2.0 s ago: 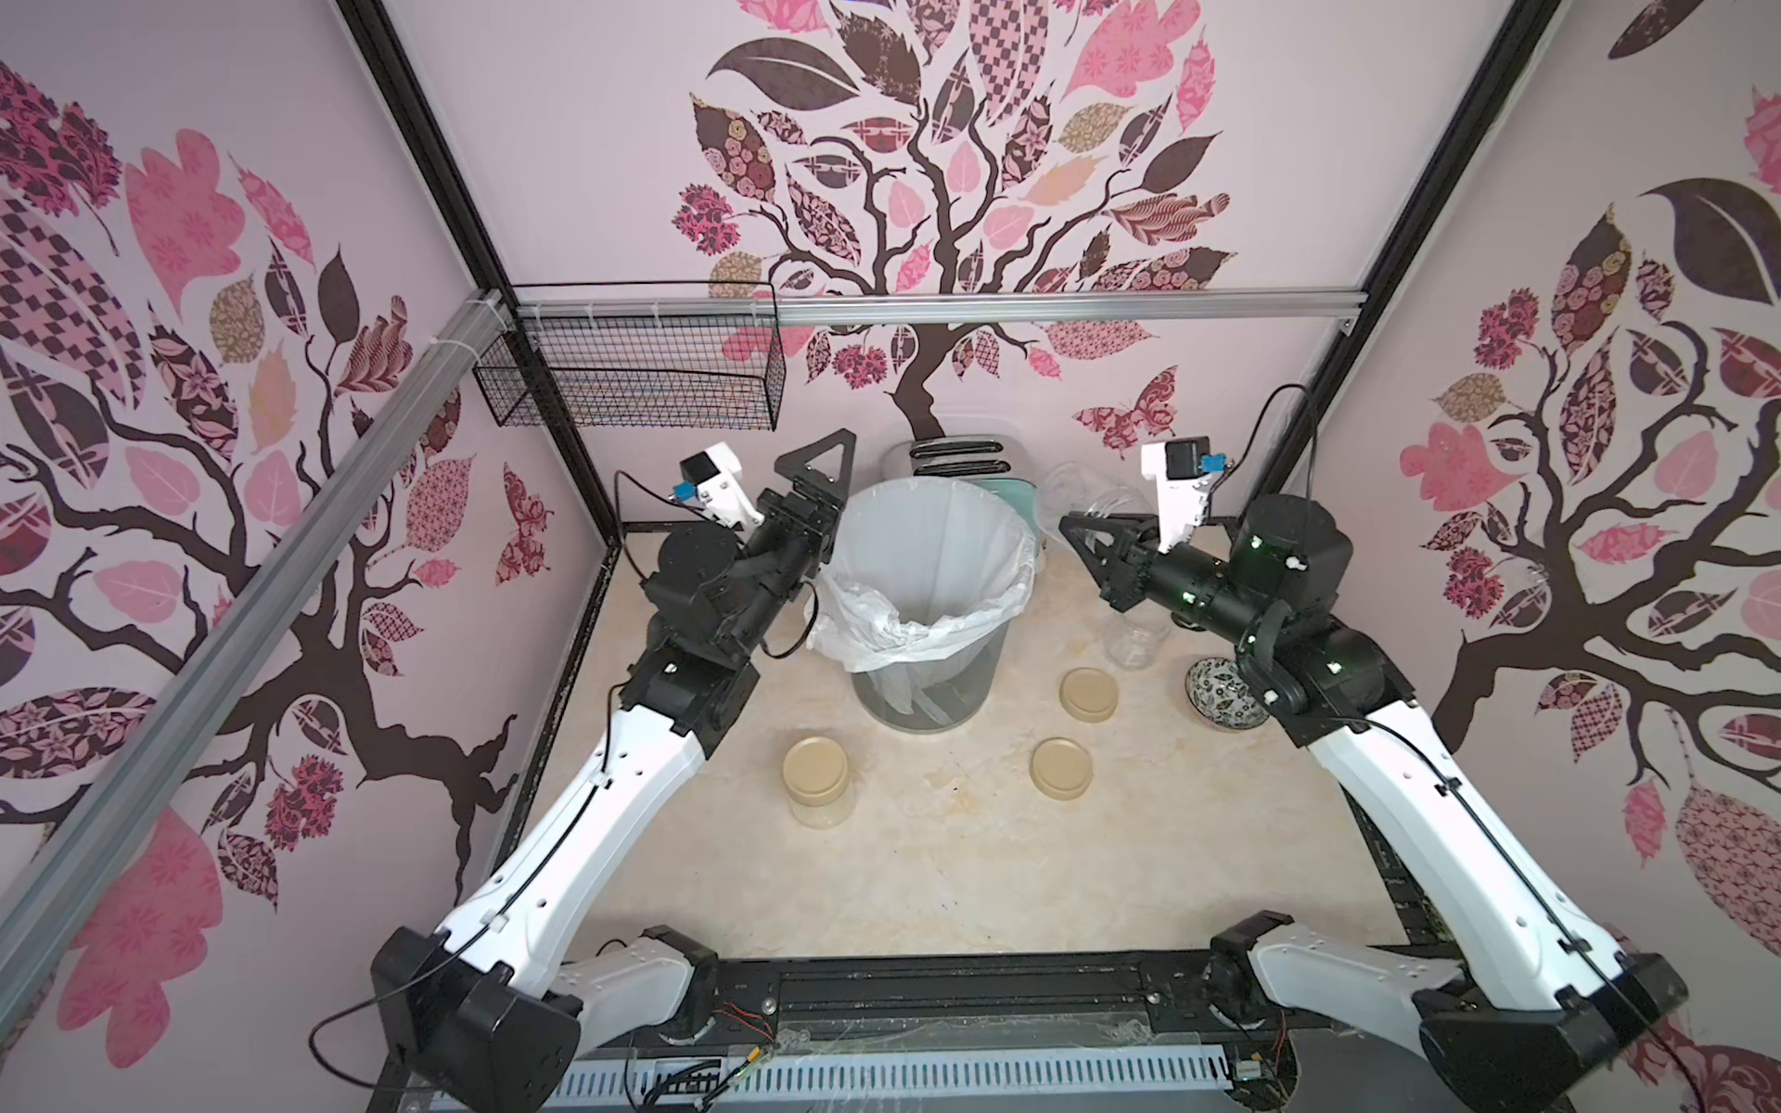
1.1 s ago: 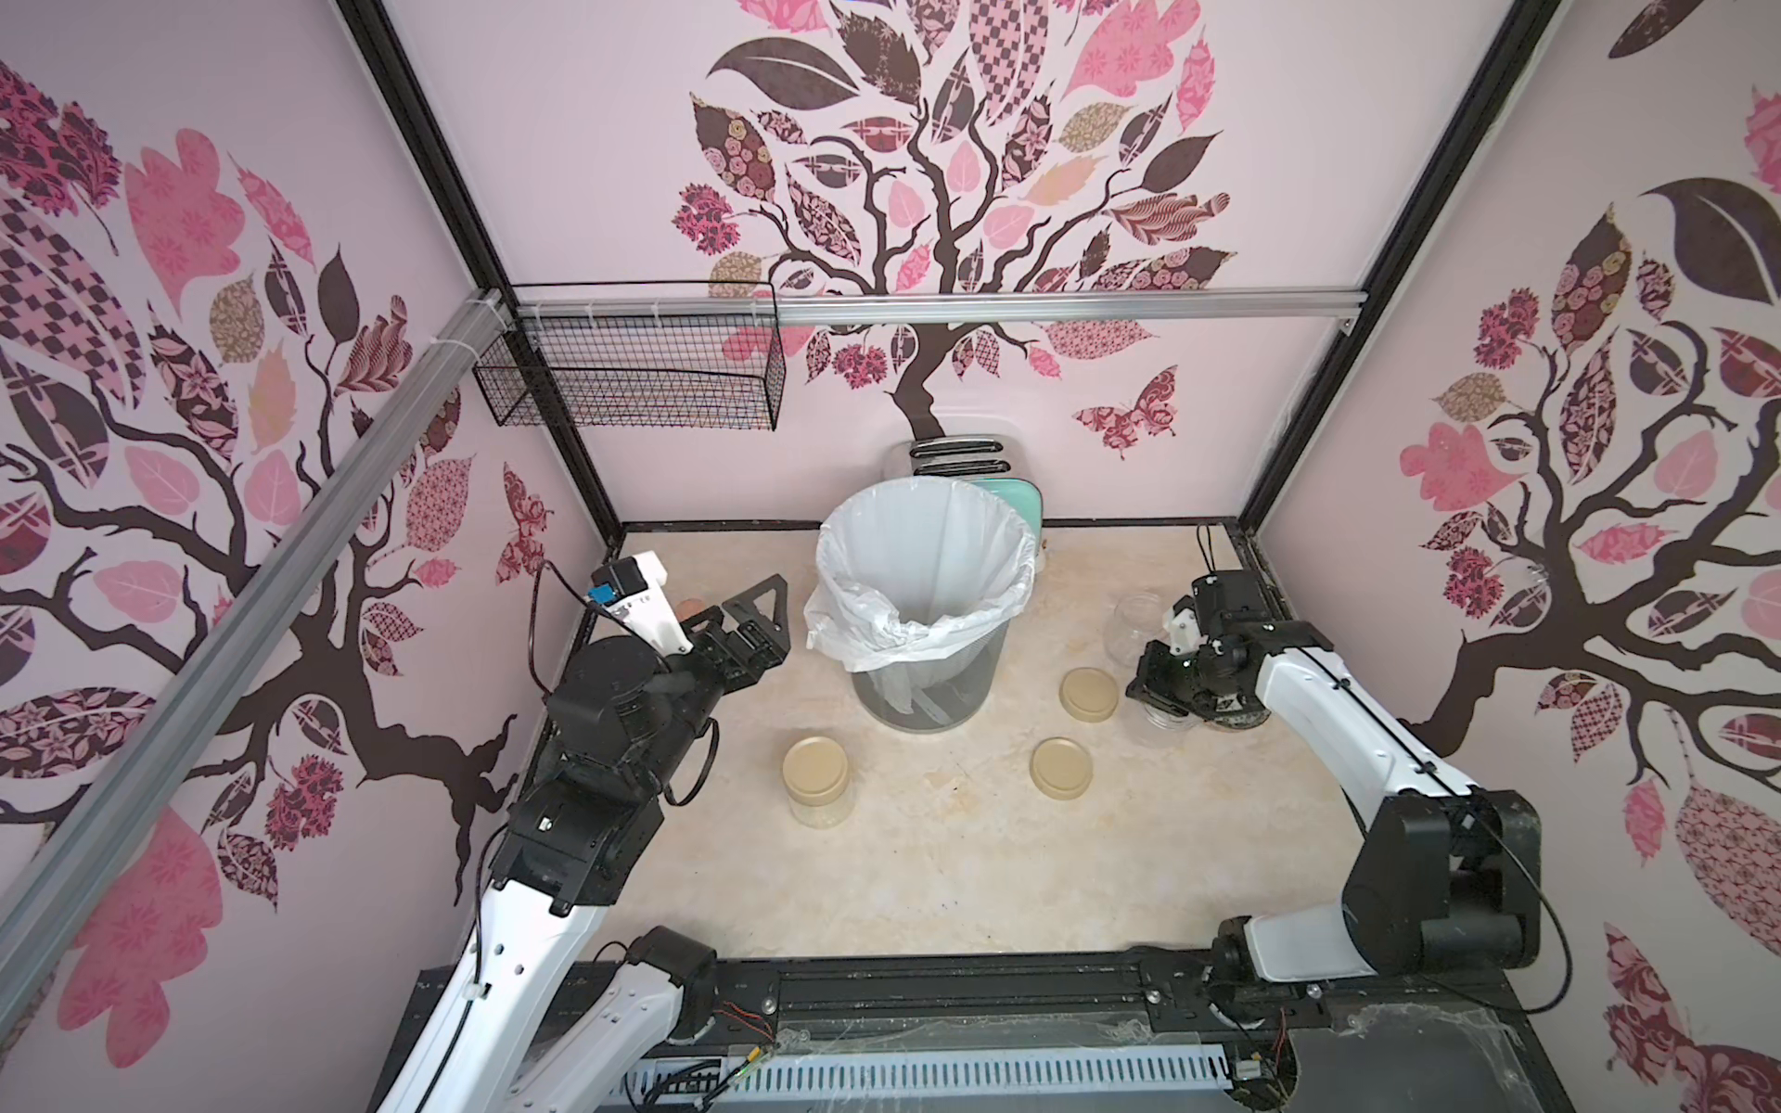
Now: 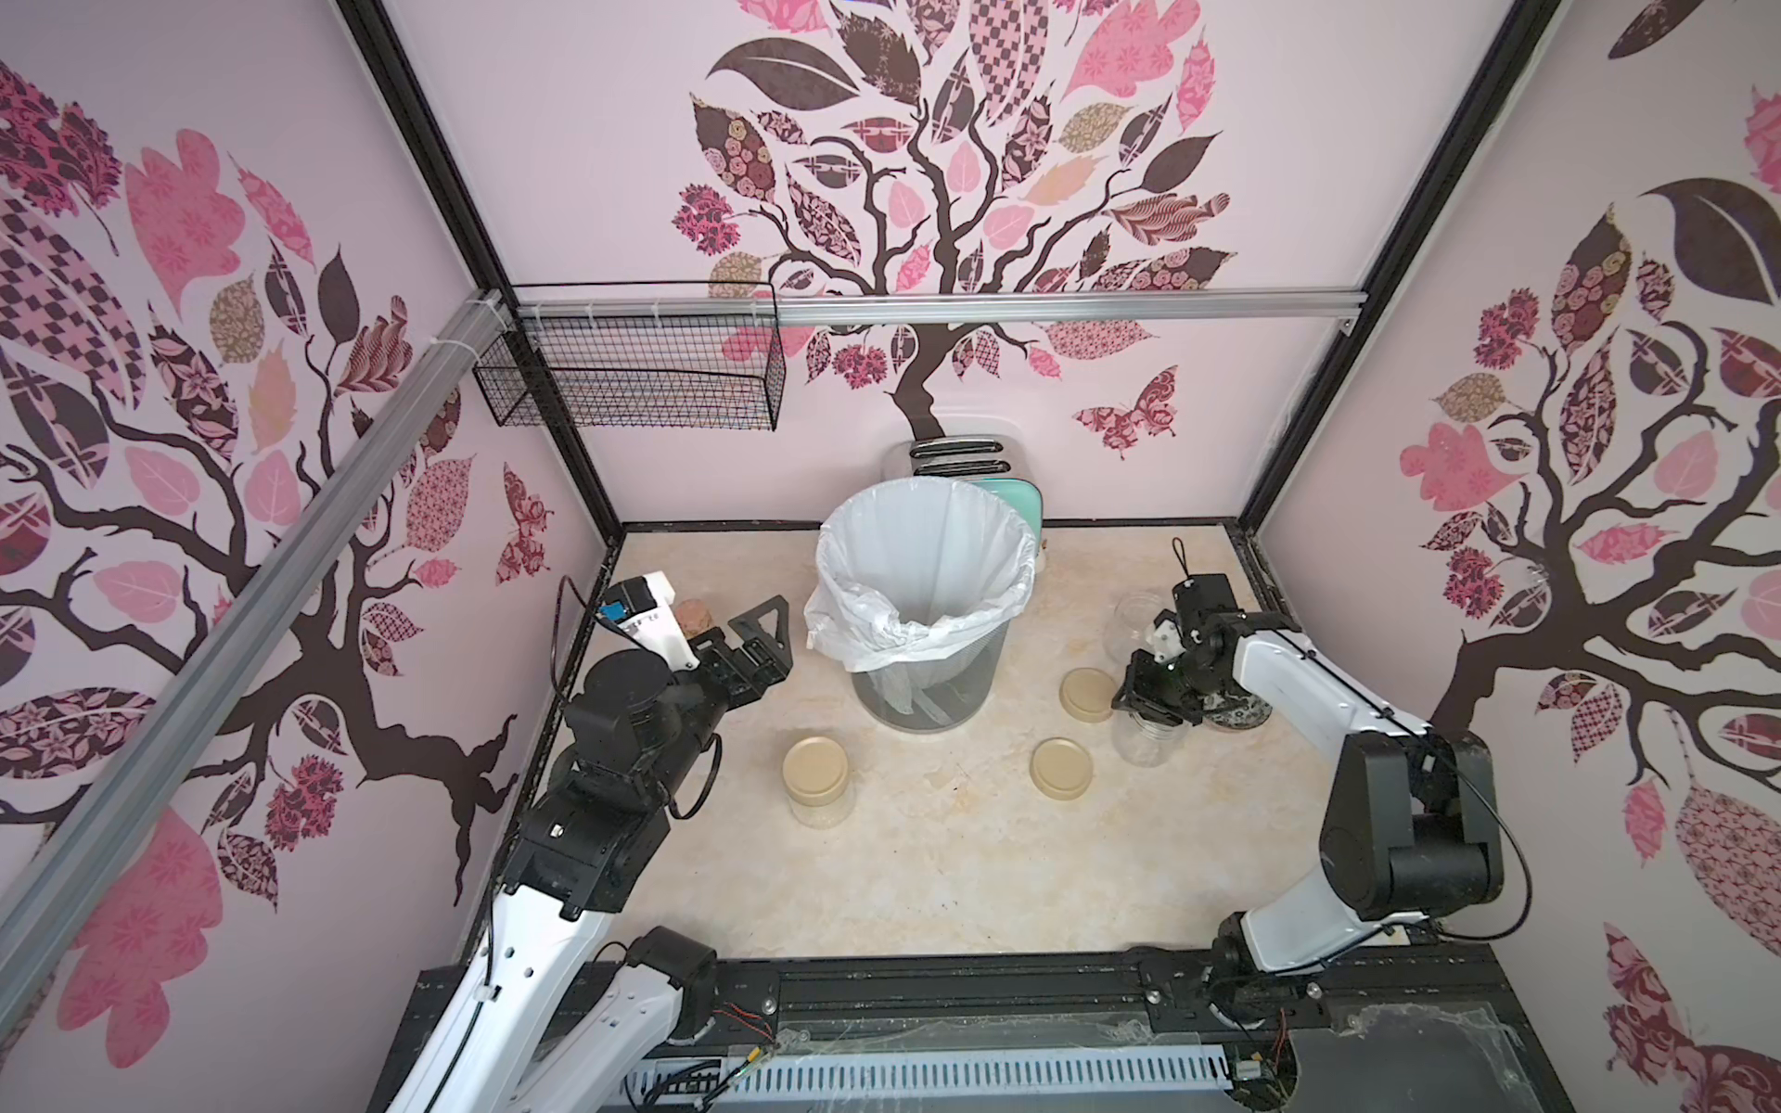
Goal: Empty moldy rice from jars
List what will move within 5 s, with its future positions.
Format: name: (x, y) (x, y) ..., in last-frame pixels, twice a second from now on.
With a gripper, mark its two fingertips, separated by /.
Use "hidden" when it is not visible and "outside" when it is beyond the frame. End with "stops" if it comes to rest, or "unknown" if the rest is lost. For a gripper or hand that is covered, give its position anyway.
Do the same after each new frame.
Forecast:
glass jar with rice: (815, 782) (815, 782) (815, 782) (815, 782) (815, 782) (818, 782) (819, 781) (831, 776) (899, 760) (1000, 750) (994, 756)
beige jar lid: (812, 765) (812, 765) (812, 765) (812, 765) (812, 765) (817, 765) (819, 764) (832, 758) (905, 736) (1017, 719) (1011, 723)
robot's left gripper: (724, 629)/(785, 602) (708, 654)/(770, 623) (679, 725)/(735, 680) (670, 756)/(720, 705) (671, 756)/(719, 704) (671, 757)/(719, 705) (671, 759)/(718, 707) (675, 759)/(724, 709) (750, 723)/(810, 701) (876, 723)/(919, 772) (954, 737)/(972, 823)
robot's right gripper: (1112, 704)/(1131, 712) (1108, 642)/(1172, 663) (971, 712)/(1028, 675) (849, 788)/(887, 727) (802, 796)/(839, 734) (784, 801)/(820, 740) (786, 802)/(822, 742) (792, 799)/(826, 746) (872, 753)/(913, 706) (991, 741)/(1034, 702) (979, 745)/(1017, 709)

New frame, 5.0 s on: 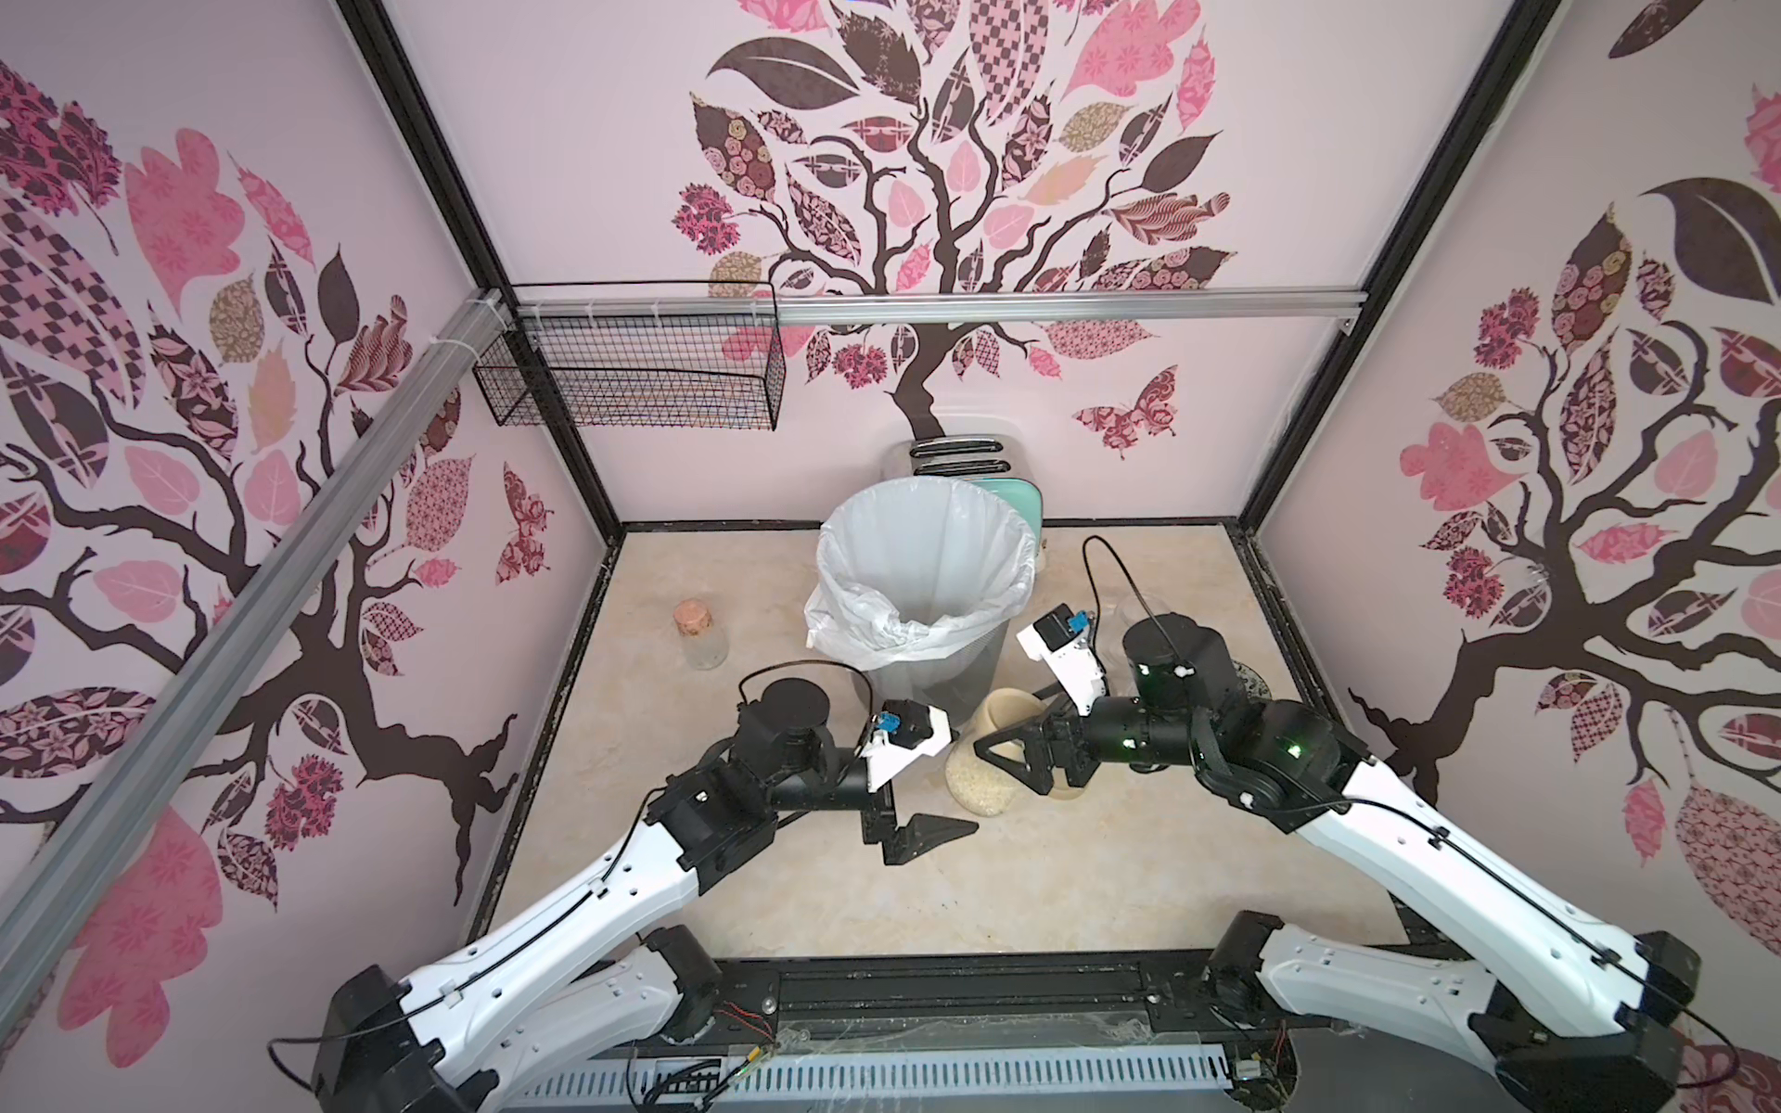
robot's left gripper: (959, 740)/(976, 826) (978, 714)/(1000, 800) (993, 707)/(1022, 786) (992, 709)/(1022, 776) (979, 710)/(1012, 774) (973, 716)/(1006, 779) (976, 720)/(1008, 783) (977, 720)/(1009, 782) (980, 717)/(1012, 778) (980, 700)/(1017, 771) (983, 698)/(1020, 770)

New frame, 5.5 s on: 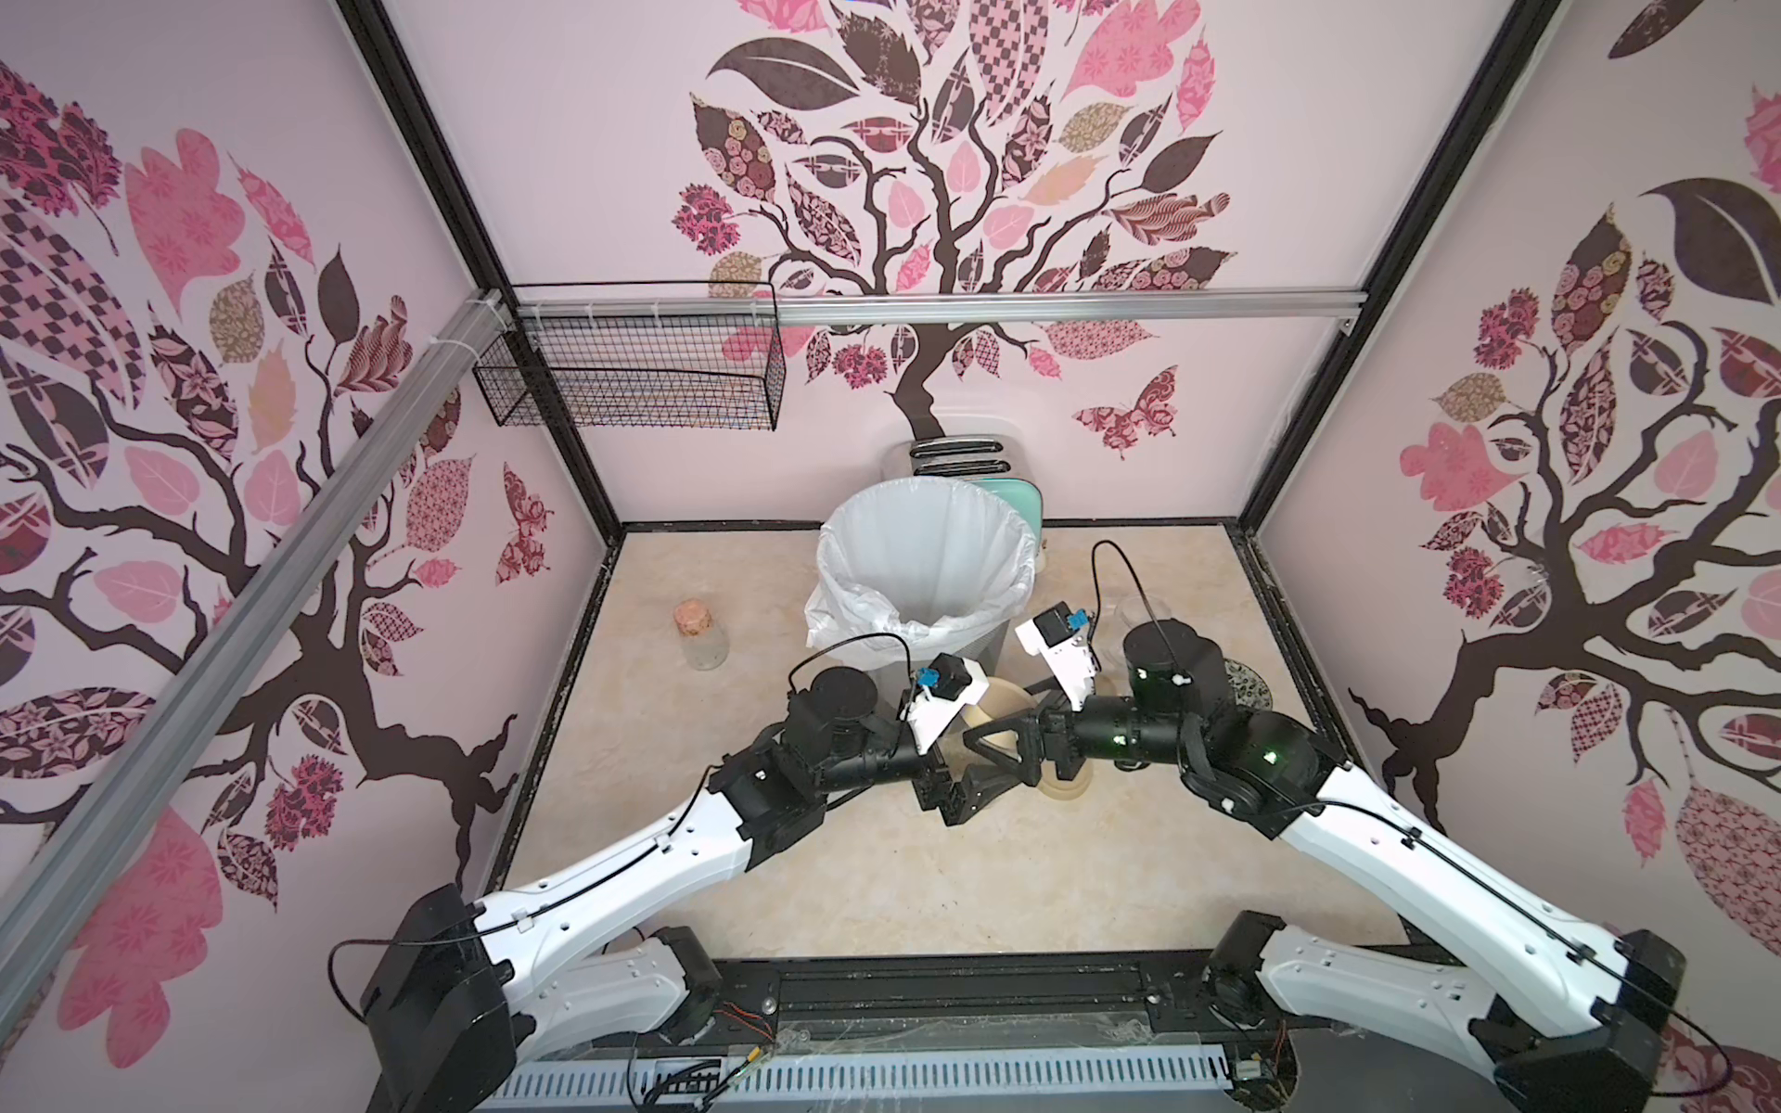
beige jar lid: (1002, 712) (1005, 712) (1005, 712) (1003, 714) (1002, 715) (991, 713) (984, 713) (983, 715) (973, 720) (969, 732) (962, 715)
robot's left gripper: (990, 703)/(1025, 773) (996, 712)/(1028, 779) (1000, 721)/(1026, 782) (1004, 726)/(1028, 788) (998, 723)/(1023, 784) (982, 719)/(1011, 780) (979, 720)/(1009, 780) (977, 725)/(1007, 784) (973, 728)/(998, 788) (972, 744)/(988, 808) (962, 723)/(985, 786)
robot's right gripper: (965, 738)/(997, 706) (972, 742)/(1004, 706) (974, 741)/(1005, 707) (974, 742)/(1006, 709) (972, 741)/(1007, 703) (967, 731)/(1005, 696) (964, 731)/(1000, 697) (964, 736)/(998, 703) (959, 749)/(979, 698) (964, 783)/(967, 708) (976, 766)/(990, 690)

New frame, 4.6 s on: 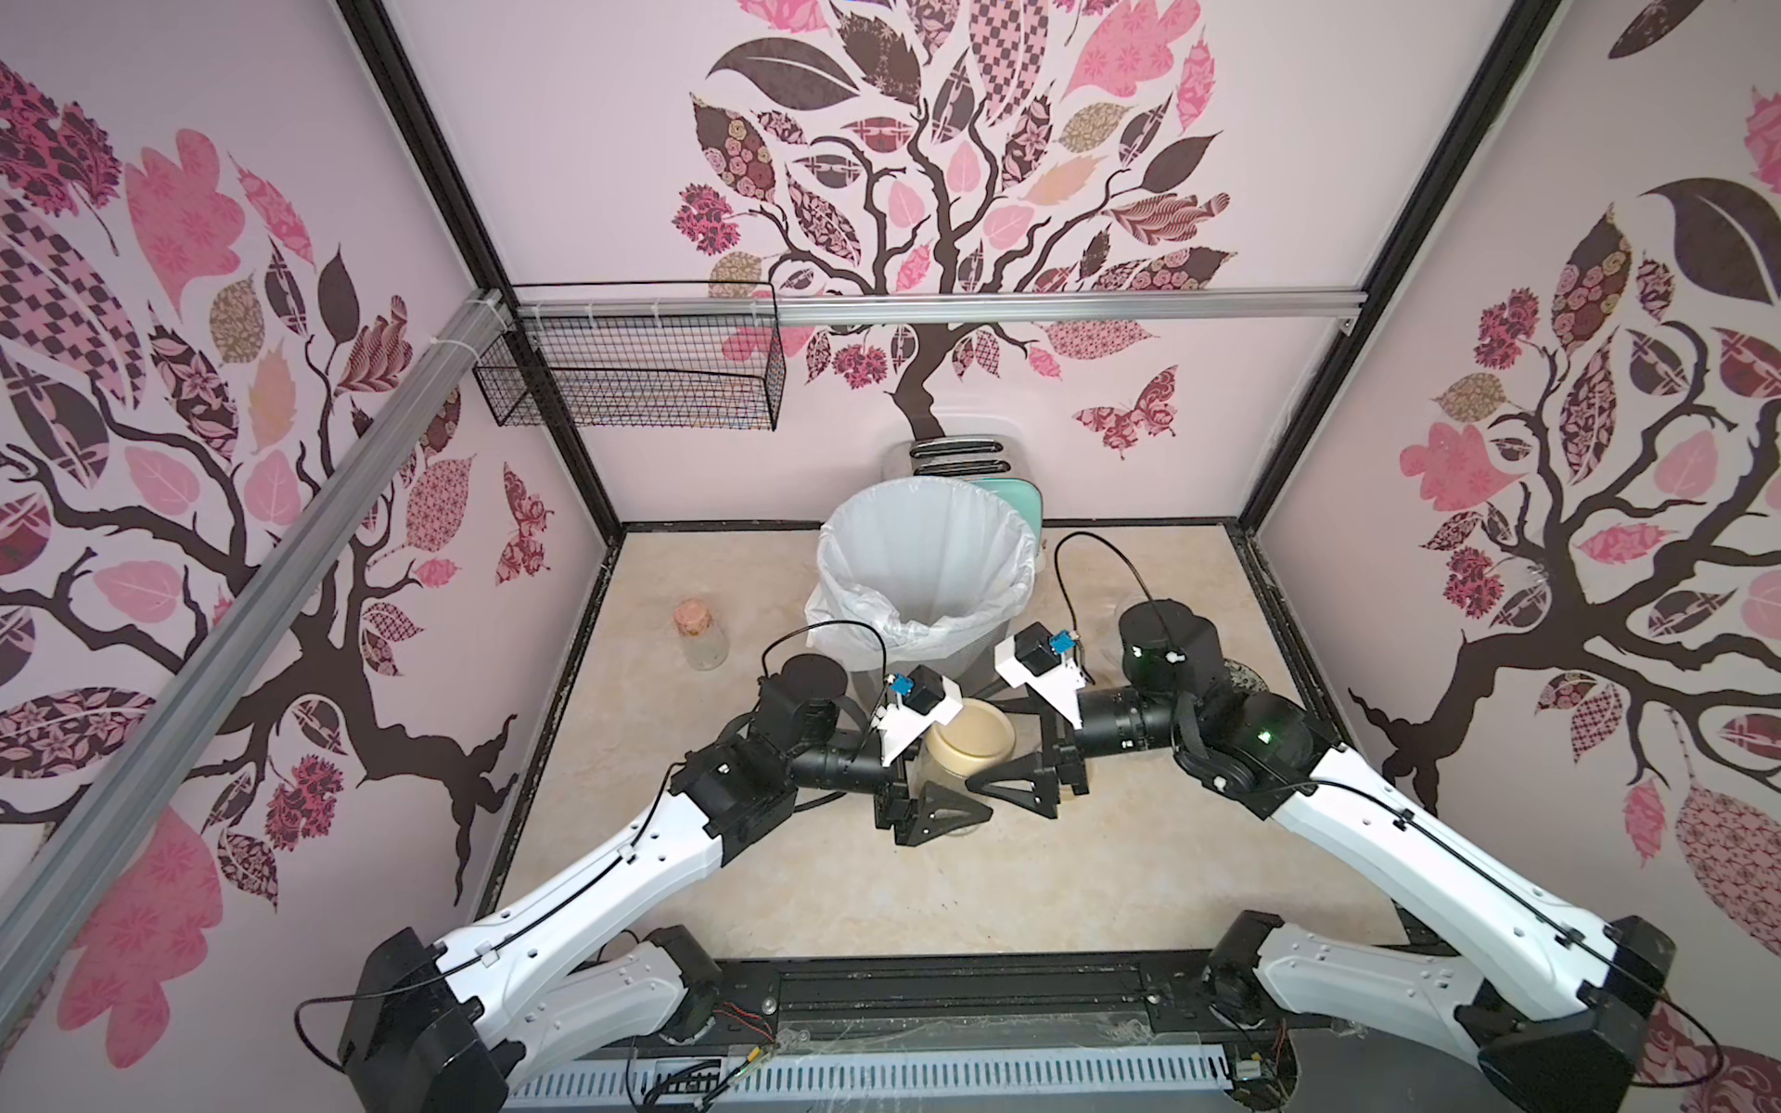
glass jar with rice: (960, 757) (952, 735) (951, 730) (950, 725) (950, 723) (954, 733) (958, 743) (958, 739) (949, 725) stops
beige jar lid: (968, 735) (960, 710) (960, 704) (960, 698) (961, 695) (965, 707) (969, 719) (966, 717) (959, 699) stops
robot's left gripper: (974, 744)/(988, 808) (958, 718)/(984, 780) (951, 708)/(983, 765) (952, 704)/(984, 761) (955, 701)/(987, 758) (959, 706)/(989, 764) (975, 736)/(990, 802) (972, 727)/(989, 792) (956, 705)/(985, 765) stops
robot's right gripper: (967, 787)/(969, 708) (979, 760)/(997, 686) (948, 731)/(989, 679) (938, 712)/(990, 669) (927, 712)/(974, 672) (943, 719)/(975, 675) (964, 769)/(963, 701) (979, 776)/(984, 690) (973, 733)/(1003, 670) (944, 718)/(993, 666) (931, 719)/(981, 670)

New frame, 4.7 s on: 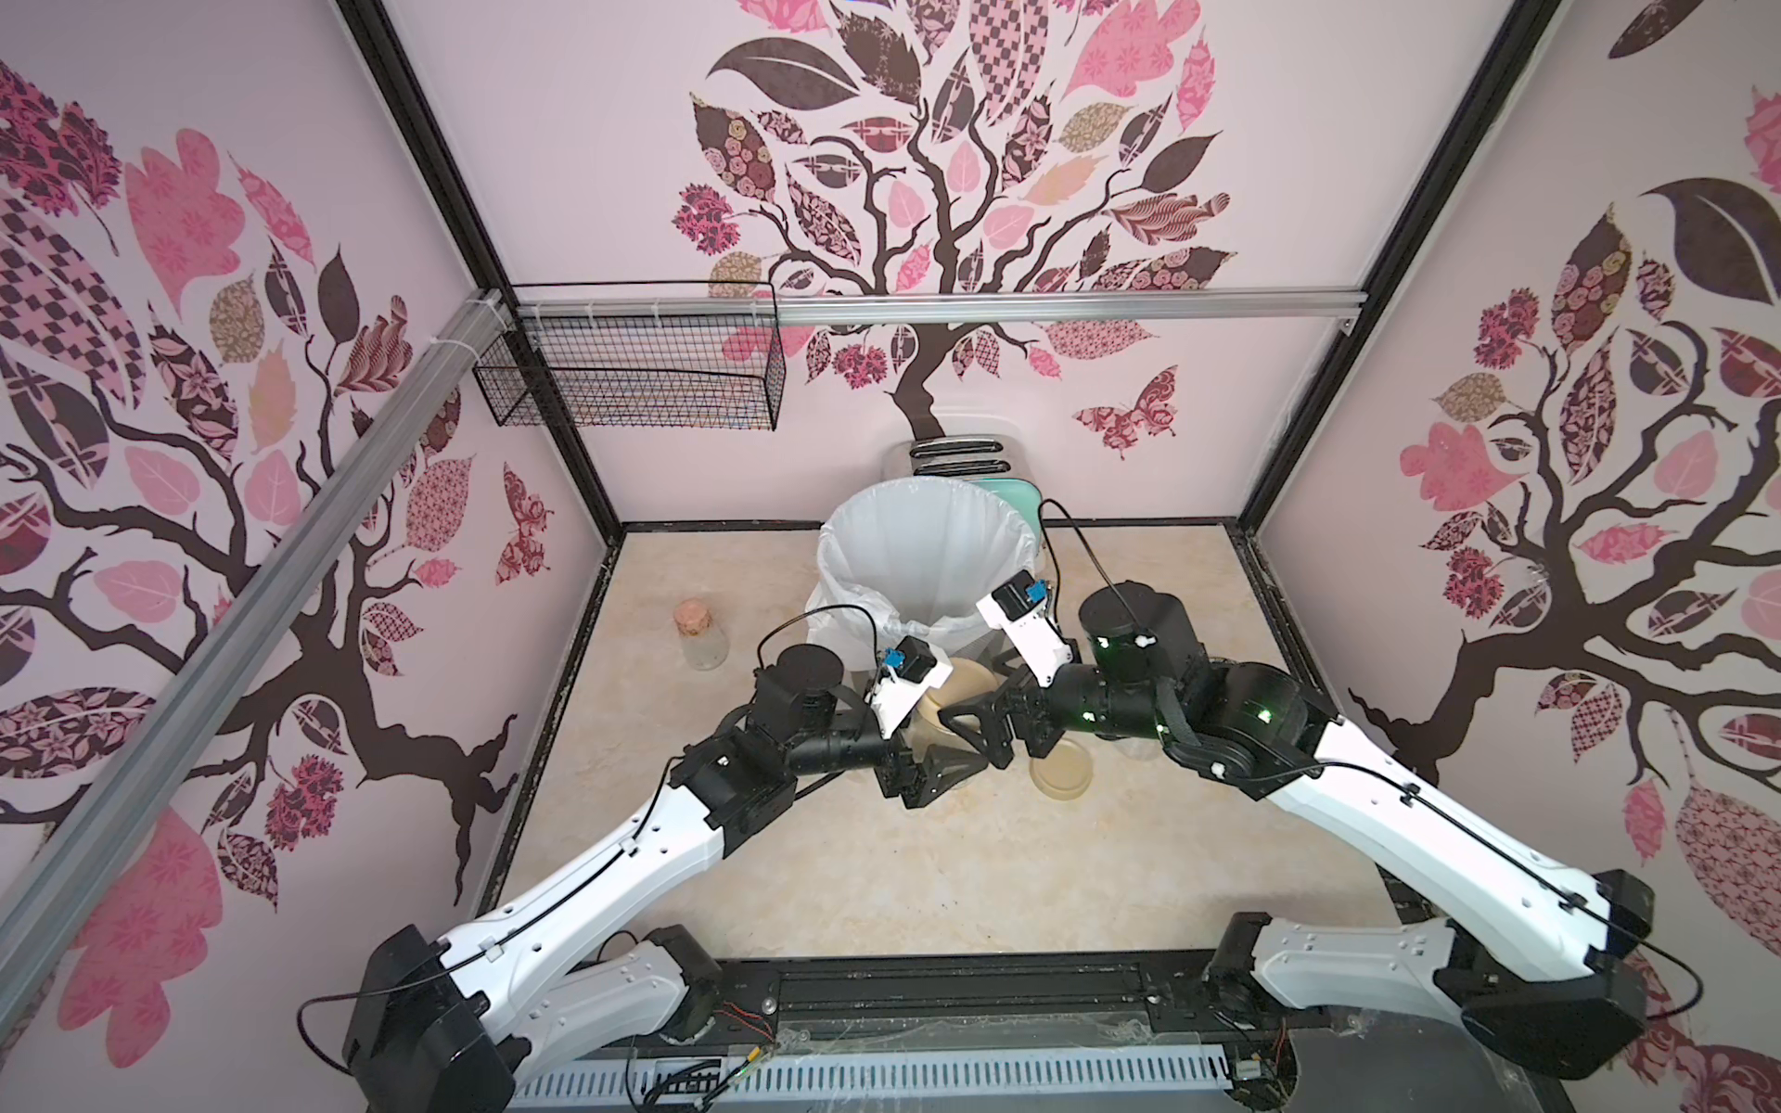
beige jar lid: (963, 690) (963, 690) (969, 701) (971, 722) (967, 721) (966, 706) (964, 693) (961, 687) (963, 683) (988, 671) (1007, 685)
robot's left gripper: (955, 701)/(986, 760) (960, 700)/(989, 758) (965, 707)/(992, 767) (976, 733)/(988, 803) (972, 733)/(986, 800) (965, 720)/(985, 786) (959, 706)/(986, 767) (958, 705)/(985, 765) (958, 704)/(986, 764) (956, 709)/(982, 771) (945, 719)/(971, 781)
robot's right gripper: (941, 715)/(992, 665) (932, 716)/(977, 670) (953, 728)/(977, 673) (972, 772)/(962, 698) (981, 778)/(970, 687) (991, 751)/(1002, 666) (951, 730)/(987, 658) (932, 726)/(979, 662) (931, 720)/(971, 663) (963, 699)/(995, 641) (984, 707)/(1025, 657)

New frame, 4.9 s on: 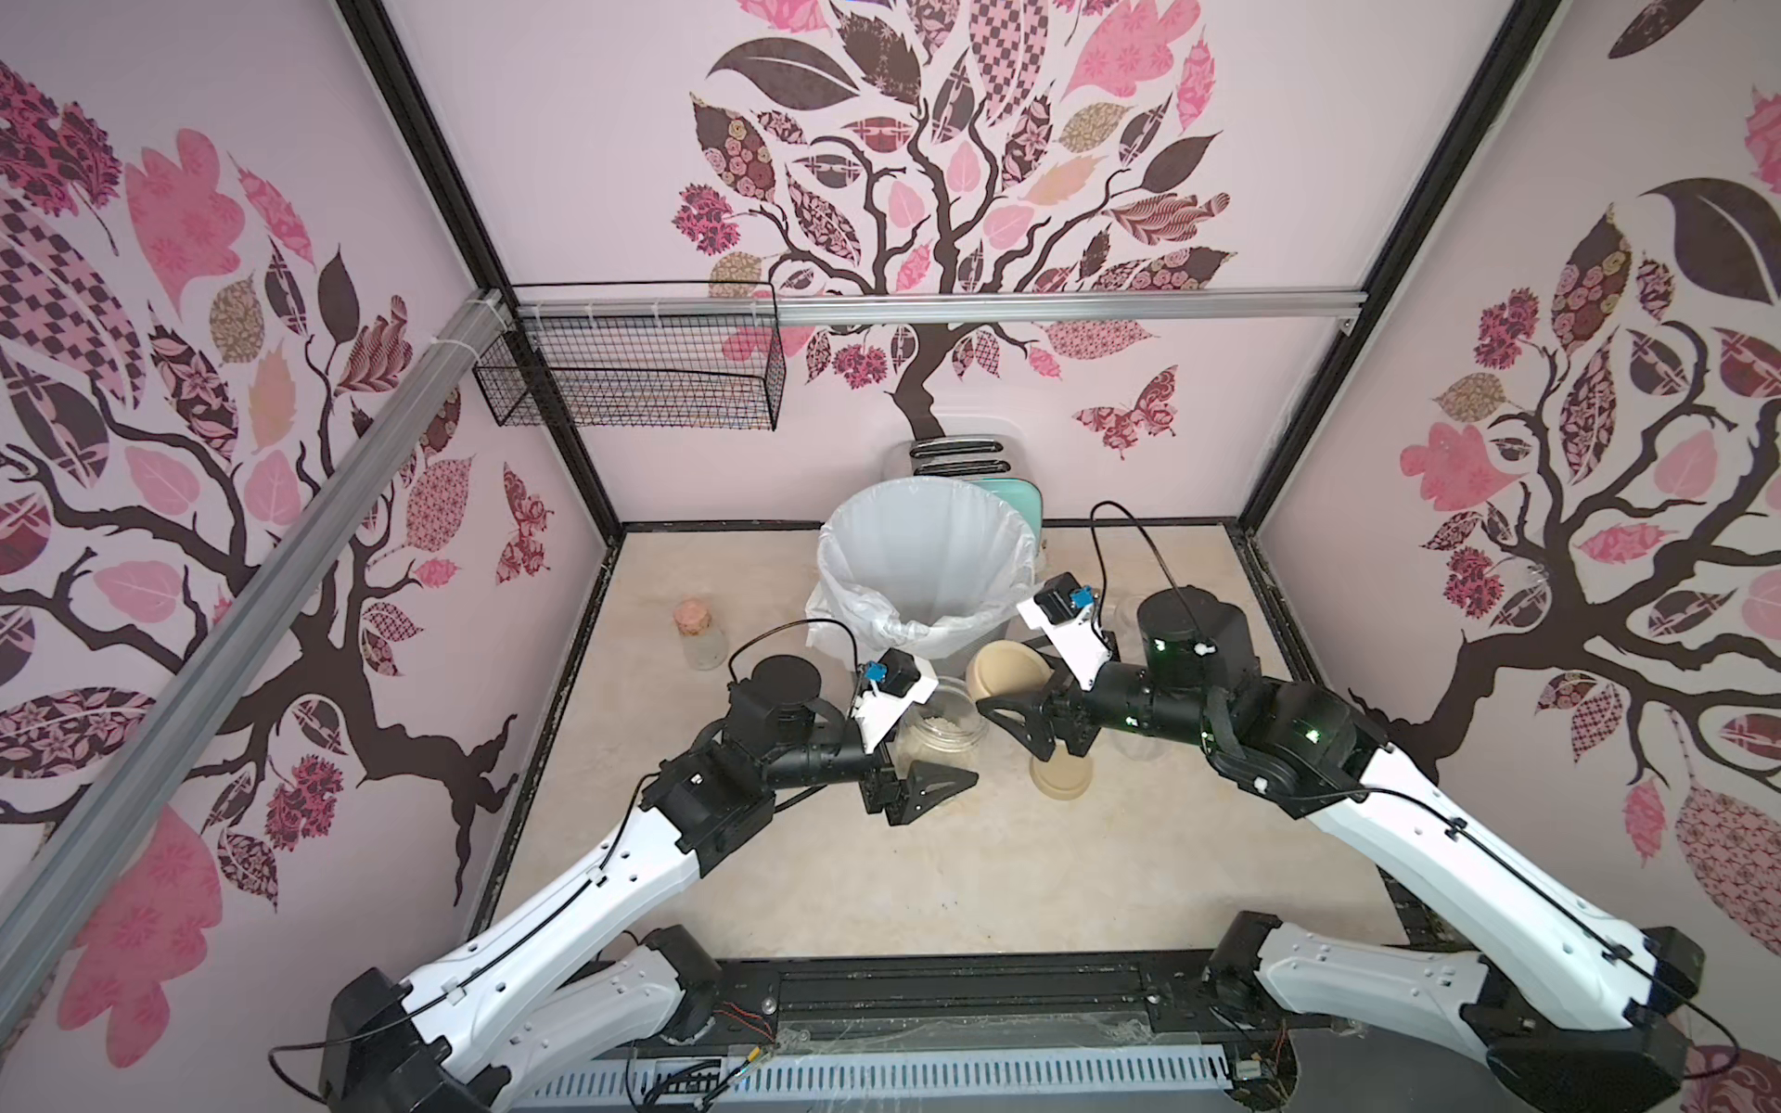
glass jar with rice: (935, 732) (927, 732) (921, 732) (921, 732) (923, 730) (924, 727) (924, 715) (899, 630) (889, 569) (886, 528) (888, 526)
beige jar lid: (1007, 676) (1007, 746) (1005, 801) stops
robot's left gripper: (948, 713)/(975, 776) (932, 715)/(960, 781) (928, 715)/(957, 781) (928, 715)/(957, 780) (927, 715)/(957, 780) (928, 712)/(959, 776) (928, 702)/(959, 767) (911, 627)/(946, 688) (888, 500)/(922, 555) stops
robot's right gripper: (981, 704)/(1020, 652) (1002, 770)/(1046, 731) (979, 820)/(1023, 782) (969, 821)/(1015, 787) (962, 821)/(1015, 785) (957, 781)/(1014, 743) (1011, 734)/(1073, 689) (1016, 584)/(1078, 513) (920, 510)/(948, 452) (889, 530)/(906, 486) (890, 529)/(896, 510)

